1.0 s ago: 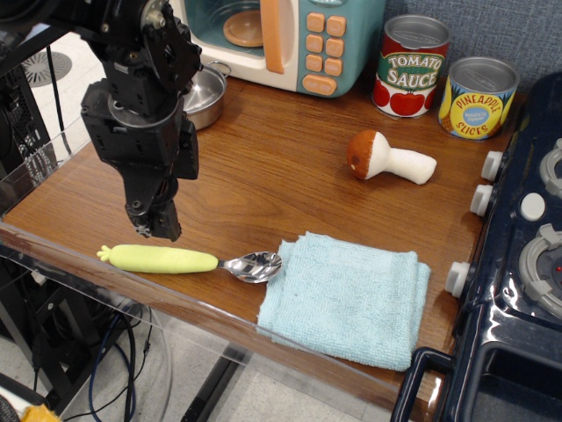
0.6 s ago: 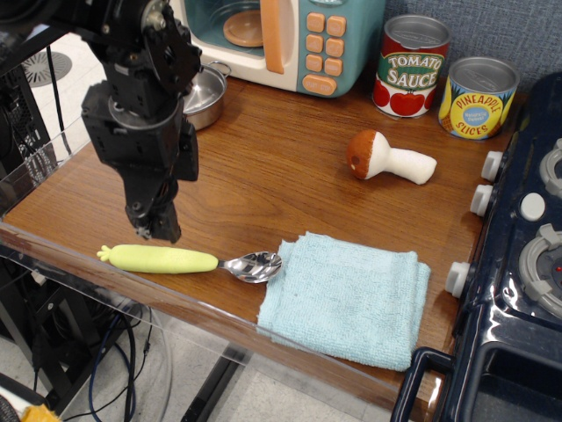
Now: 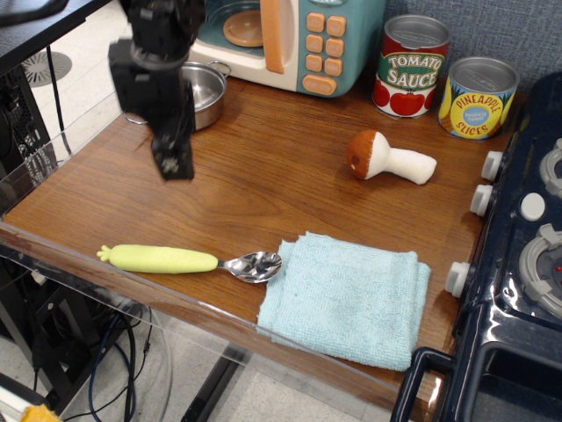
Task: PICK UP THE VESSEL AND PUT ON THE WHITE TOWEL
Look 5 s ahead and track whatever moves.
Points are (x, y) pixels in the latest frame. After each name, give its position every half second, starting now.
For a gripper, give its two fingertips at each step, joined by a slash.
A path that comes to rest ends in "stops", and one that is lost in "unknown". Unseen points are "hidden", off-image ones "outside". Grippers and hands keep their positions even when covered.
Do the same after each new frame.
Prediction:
steel pot with two handles: (179, 97) (179, 97) (179, 97) (178, 100) (177, 104) (199, 102) (259, 117) (307, 208) (337, 261) (334, 267) (334, 271)
black robot gripper: (170, 174)/(182, 177) (179, 136)/(182, 132) (180, 139)/(180, 120) (181, 143)/(182, 128) (183, 148)/(184, 135) (195, 153)/(198, 142) (228, 199)/(235, 186) (251, 305)/(261, 289) (276, 360)/(285, 341) (280, 341)/(297, 327) (277, 319)/(300, 316)

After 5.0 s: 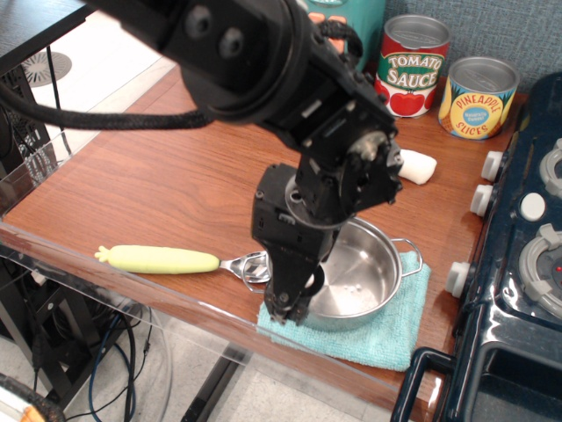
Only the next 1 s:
black robot gripper: (277, 319)/(300, 316) (252, 254)/(280, 257) (223, 228)/(256, 235)

